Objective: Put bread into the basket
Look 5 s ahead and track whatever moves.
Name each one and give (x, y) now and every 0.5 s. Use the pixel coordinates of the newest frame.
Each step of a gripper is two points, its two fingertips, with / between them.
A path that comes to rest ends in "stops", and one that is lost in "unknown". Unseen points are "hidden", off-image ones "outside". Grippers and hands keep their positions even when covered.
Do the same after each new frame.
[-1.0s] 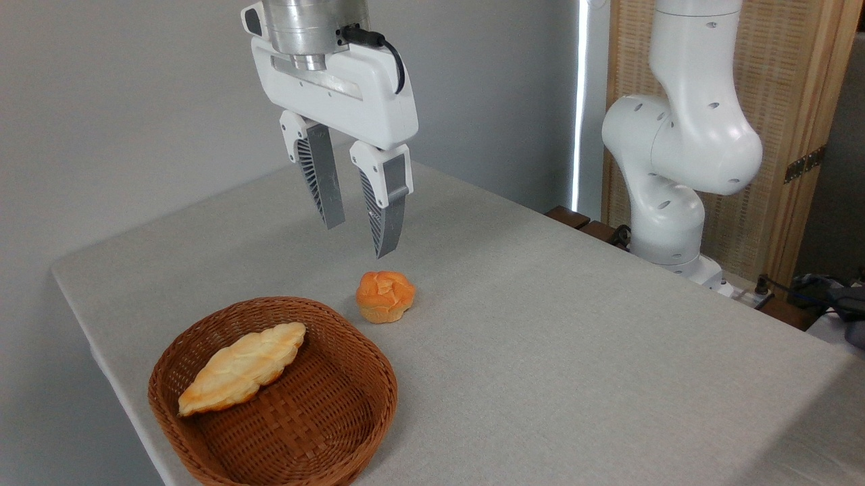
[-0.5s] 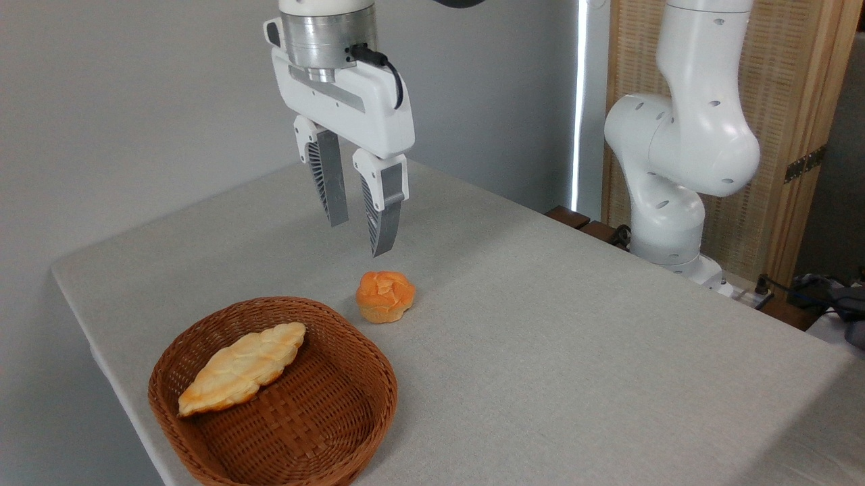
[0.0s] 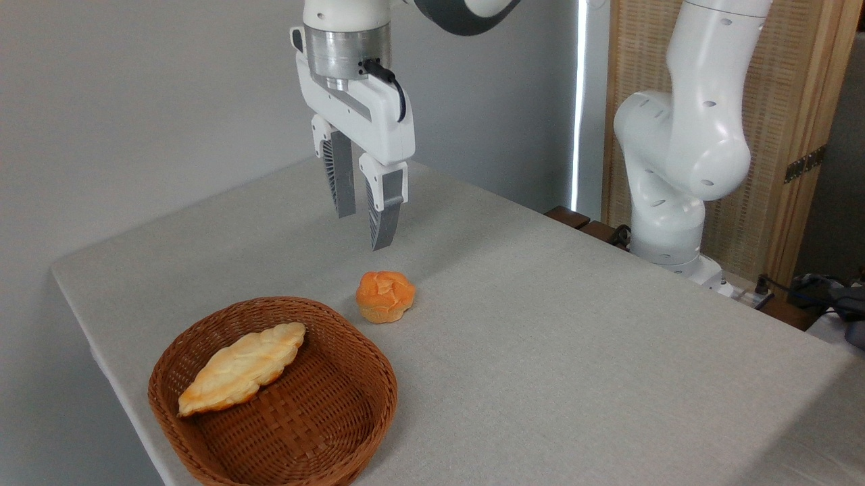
round orange bread bun: (385, 297) (385, 297) (385, 297) (385, 297) (387, 298) (388, 298) (388, 297) (382, 276) (328, 262) (277, 307) (294, 342)
white gripper with grey fingers: (347, 216)/(381, 248) (346, 219)/(369, 251) (358, 239)/(375, 271) (370, 260)/(381, 291) (380, 276)/(388, 308) (382, 281)/(390, 313) (386, 291)/(391, 308) (379, 270)/(386, 283) (327, 256)/(338, 269) (274, 301)/(287, 316) (288, 327)/(300, 345)

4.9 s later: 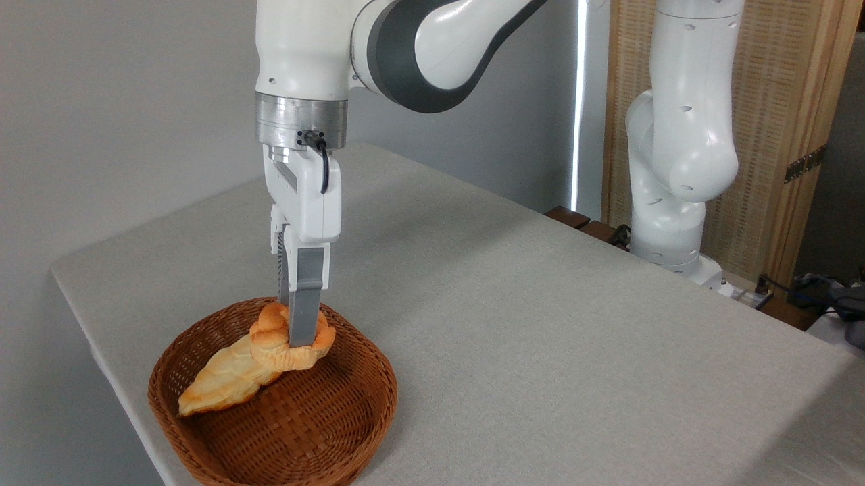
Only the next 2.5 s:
round orange bread bun: (292, 336) (300, 367) (305, 386) stops
white gripper with grey fingers: (289, 329)/(300, 346) (281, 318)/(299, 344) (285, 279)/(318, 309) (306, 227)/(355, 254) (325, 216)/(377, 240) (337, 209)/(391, 232)

